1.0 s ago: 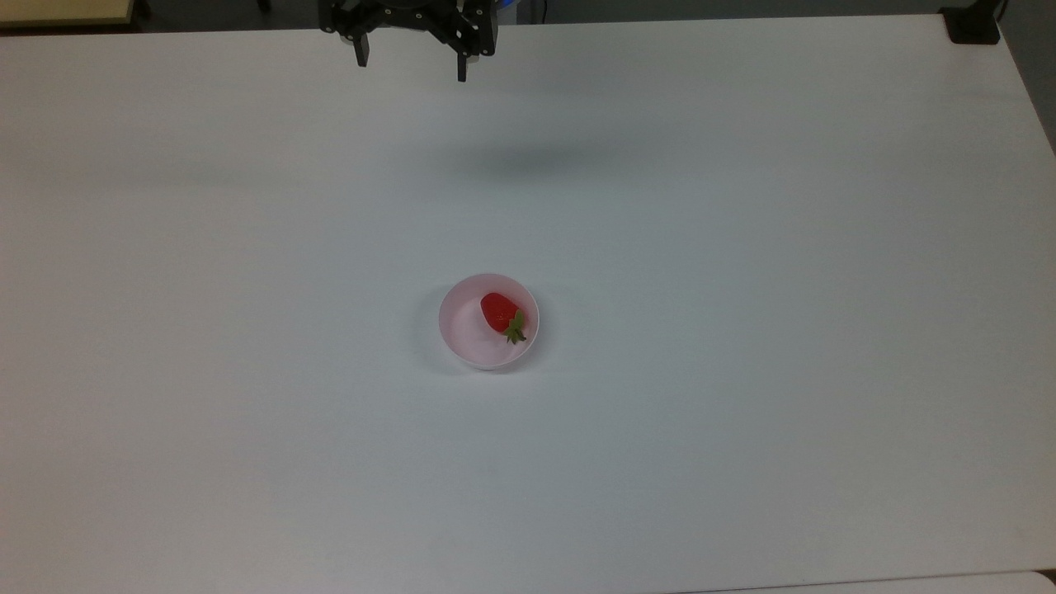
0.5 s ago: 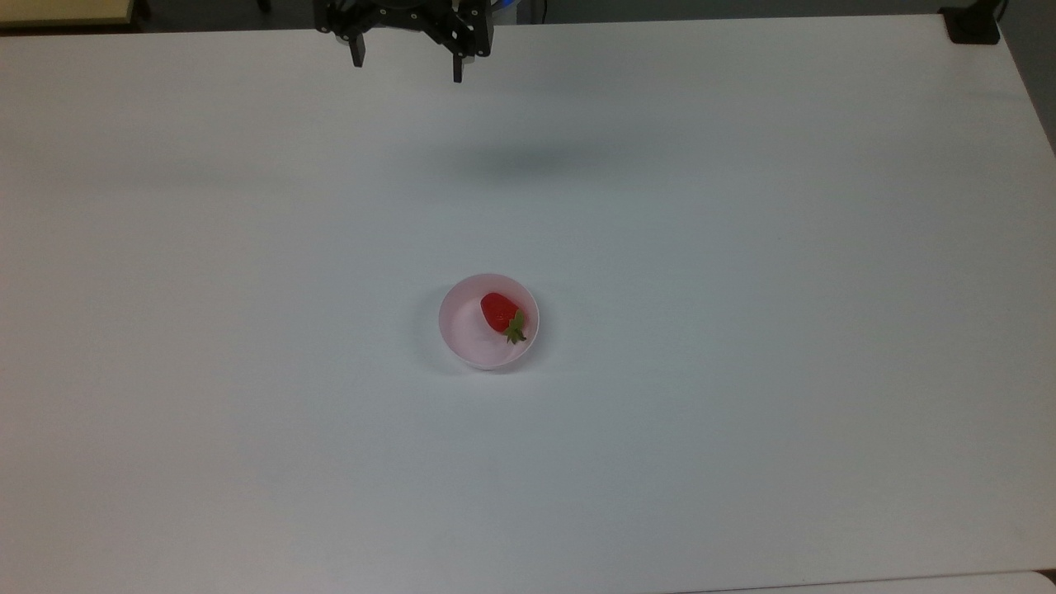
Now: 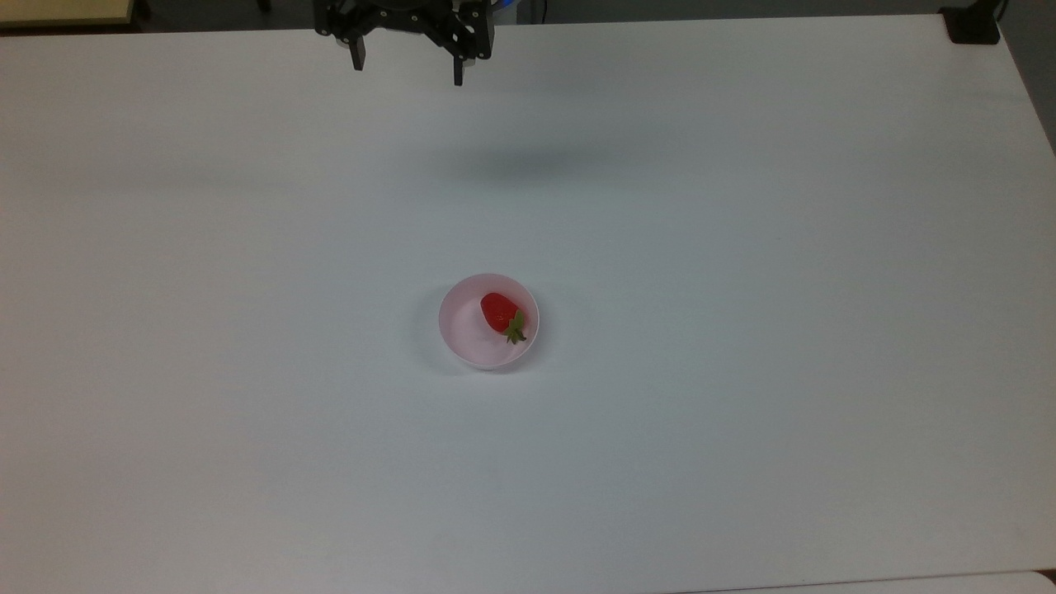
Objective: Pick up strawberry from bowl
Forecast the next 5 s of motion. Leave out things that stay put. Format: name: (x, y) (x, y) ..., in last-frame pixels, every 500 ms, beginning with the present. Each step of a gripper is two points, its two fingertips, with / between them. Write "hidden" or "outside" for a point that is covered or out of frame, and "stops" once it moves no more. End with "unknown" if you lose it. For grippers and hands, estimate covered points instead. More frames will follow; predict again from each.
red toy strawberry: (503, 317) (503, 317) (503, 317) (503, 317) (503, 317) (503, 317) (500, 317) (494, 317) (492, 318) (483, 314) (417, 297)
gripper: (364, 64)/(454, 78) (394, 134)/(481, 142) (430, 232)/(512, 235) (431, 271)/(509, 262) (433, 296)/(497, 275) (447, 313)/(504, 292) (461, 323)/(514, 305) (469, 324)/(513, 309) (476, 324)/(507, 313) (472, 317)/(505, 307) (388, 295)/(424, 288)

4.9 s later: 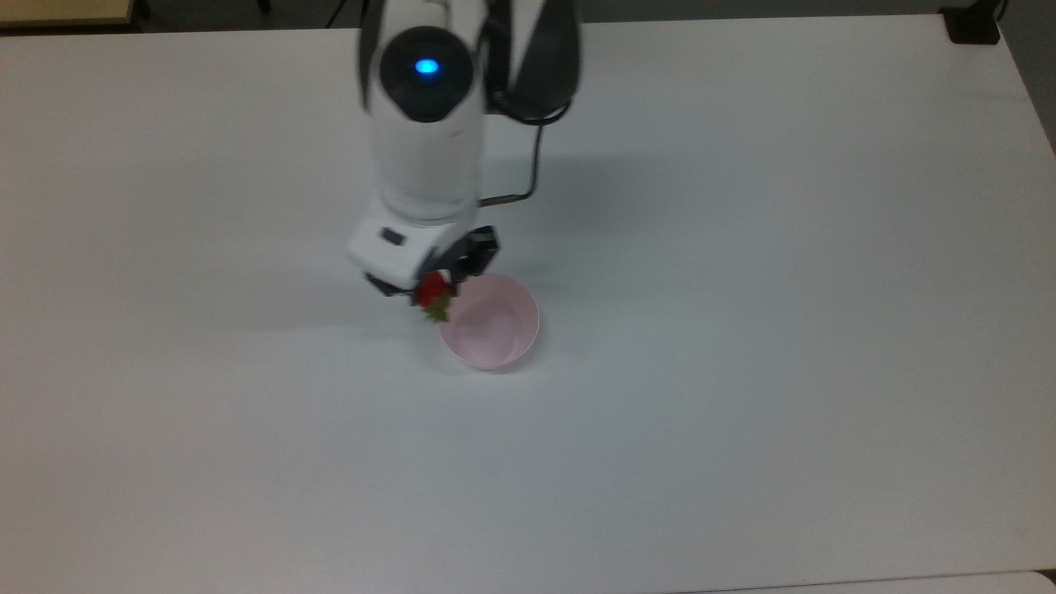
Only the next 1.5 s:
red toy strawberry: (432, 295) (313, 307) (297, 310) (289, 312)
gripper: (411, 296)/(447, 289) (295, 303)/(332, 299) (265, 313)/(318, 309) (258, 256)/(340, 253)

